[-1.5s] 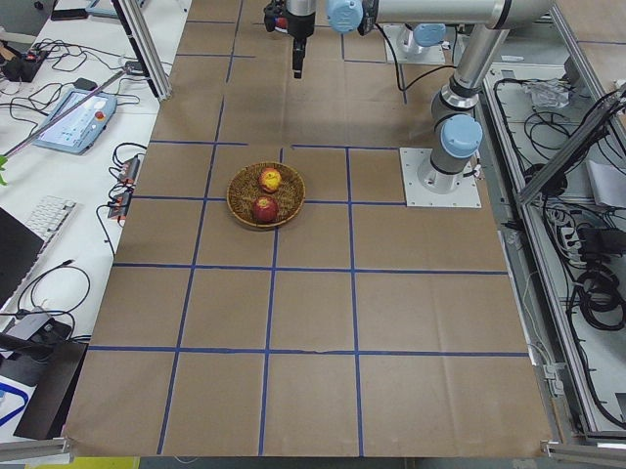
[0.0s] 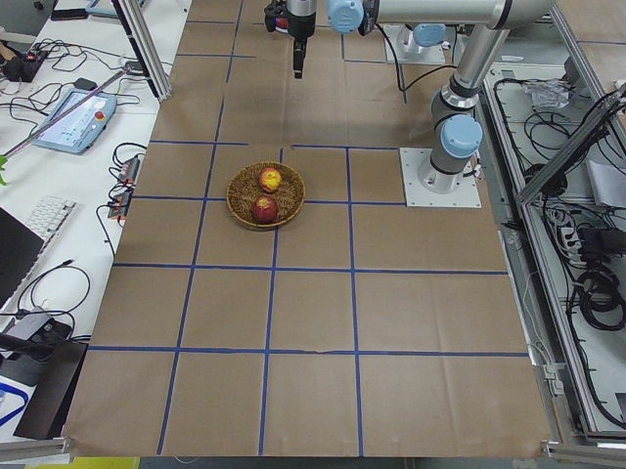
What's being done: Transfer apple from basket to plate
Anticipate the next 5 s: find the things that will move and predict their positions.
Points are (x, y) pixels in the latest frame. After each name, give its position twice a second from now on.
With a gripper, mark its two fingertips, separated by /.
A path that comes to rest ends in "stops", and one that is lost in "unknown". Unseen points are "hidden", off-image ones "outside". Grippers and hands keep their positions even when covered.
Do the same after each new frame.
yellow-red apple: (270, 180) (270, 180) (270, 180) (270, 180) (270, 180) (270, 180) (270, 180) (270, 180) (269, 180) (268, 176) (264, 165)
robot's left gripper: (299, 78)/(301, 60) (297, 81)/(299, 62) (288, 92)/(290, 73) (283, 129)/(283, 109) (278, 165)/(276, 144) (267, 184)/(265, 163) (266, 190)/(264, 169) (268, 191)/(267, 170) (269, 191)/(268, 171) (268, 188)/(267, 174) (264, 173)/(263, 160)

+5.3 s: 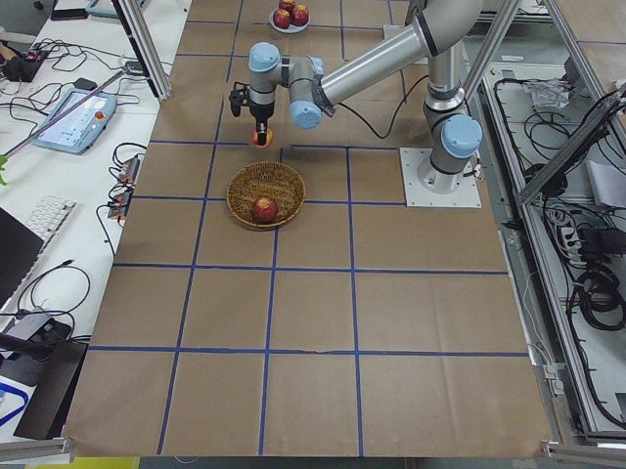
yellow-red apple: (262, 137) (270, 114) (278, 92) stops
robot's left gripper: (261, 146)/(260, 134) (270, 108)/(270, 97) (277, 98)/(277, 88) (277, 97)/(277, 87) (278, 98)/(278, 86) (276, 95)/(277, 78) (281, 84)/(283, 66) (309, 71)/(312, 52) (318, 74)/(322, 54) (319, 79)/(324, 59) (320, 79)/(325, 60)
robot's right gripper: outside outside outside outside outside outside outside outside (293, 15)/(295, 1) (283, 51)/(286, 37) (274, 81)/(278, 66)

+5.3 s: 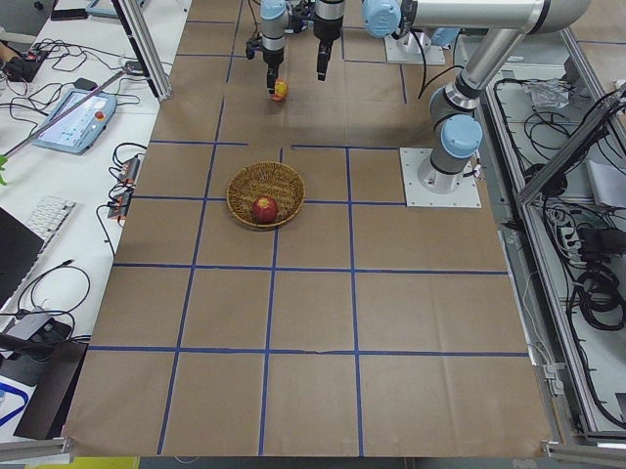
yellow-red apple: (279, 90) (279, 90) (276, 76) (273, 59) (270, 43) hidden hidden hidden (288, 1) stops
robot's right gripper: (273, 92)/(276, 77) (277, 98)/(281, 83) (279, 98)/(281, 87) (275, 92)/(277, 83) (270, 59)/(273, 50) (274, 13)/(275, 5) outside outside (288, 3)/outside (288, 5)/outside outside

